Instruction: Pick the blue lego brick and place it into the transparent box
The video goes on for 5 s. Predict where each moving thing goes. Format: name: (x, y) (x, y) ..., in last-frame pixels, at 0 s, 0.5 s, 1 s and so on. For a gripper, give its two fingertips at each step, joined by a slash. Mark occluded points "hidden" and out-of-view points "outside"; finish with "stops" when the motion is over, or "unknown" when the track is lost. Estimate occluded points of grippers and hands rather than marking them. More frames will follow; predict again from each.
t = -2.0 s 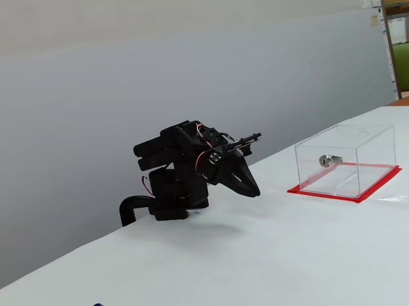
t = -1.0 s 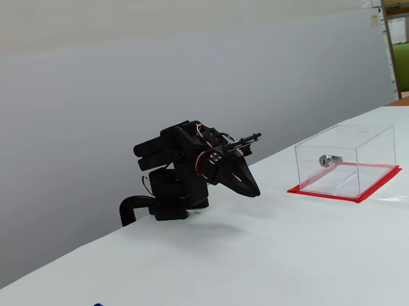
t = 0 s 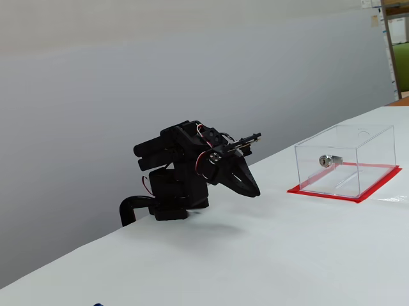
black robot gripper: (255, 196)/(259, 194) (255, 196)/(259, 194) (255, 196)/(259, 194) (255, 196)/(259, 194) (255, 196)/(259, 194) (255, 196)/(259, 194) (254, 194)/(258, 192) (253, 190)/(257, 189) (251, 186)/(256, 185) (252, 165)/(256, 163) (255, 135)/(260, 134)

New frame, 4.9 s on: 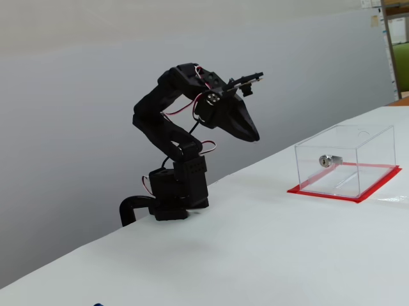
black robot gripper: (254, 141)/(259, 140) (255, 119)/(260, 118) (235, 128)/(240, 127) (194, 145)/(199, 145) (152, 163)/(158, 163) (118, 181)/(126, 182) (111, 204)/(127, 203) (102, 226)/(126, 224) (82, 246)/(119, 246) (73, 266)/(114, 268) (73, 290)/(116, 293)

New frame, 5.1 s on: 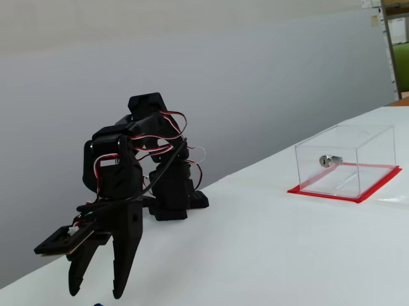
blue lego brick: (98, 305) (98, 305) (98, 305) (98, 305) (97, 305) (97, 305) (96, 288) (98, 211) (119, 163) (208, 119) (309, 91)
black robot gripper: (73, 295)/(117, 298) (75, 305)/(118, 305) (80, 305)/(119, 305) (85, 305)/(117, 305) (84, 305)/(114, 305) (84, 305)/(114, 305) (82, 286)/(113, 291) (80, 210)/(114, 214) (102, 166)/(137, 166) (193, 131)/(226, 119) (300, 101)/(315, 85)

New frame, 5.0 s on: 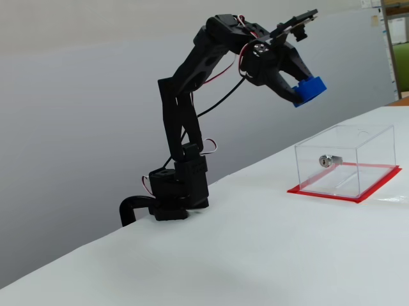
blue lego brick: (309, 91) (324, 93) (339, 95) (350, 105) (348, 149) (346, 167) stops
black robot gripper: (300, 101)/(315, 85) (319, 102)/(328, 90) (338, 103)/(341, 94) (353, 104)/(351, 97) (353, 106)/(350, 96) (353, 106)/(350, 96) (354, 105)/(352, 99) (350, 100)/(350, 98) (321, 106)/(323, 104) (277, 120)/(281, 118) (265, 154)/(270, 152)

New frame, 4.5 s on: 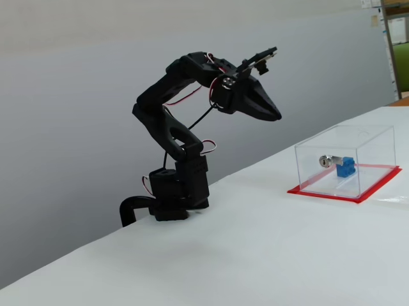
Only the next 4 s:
black robot gripper: (277, 120)/(281, 118) (265, 154)/(270, 152) (254, 188)/(259, 186) (253, 196)/(258, 194) (250, 198)/(254, 196) stops

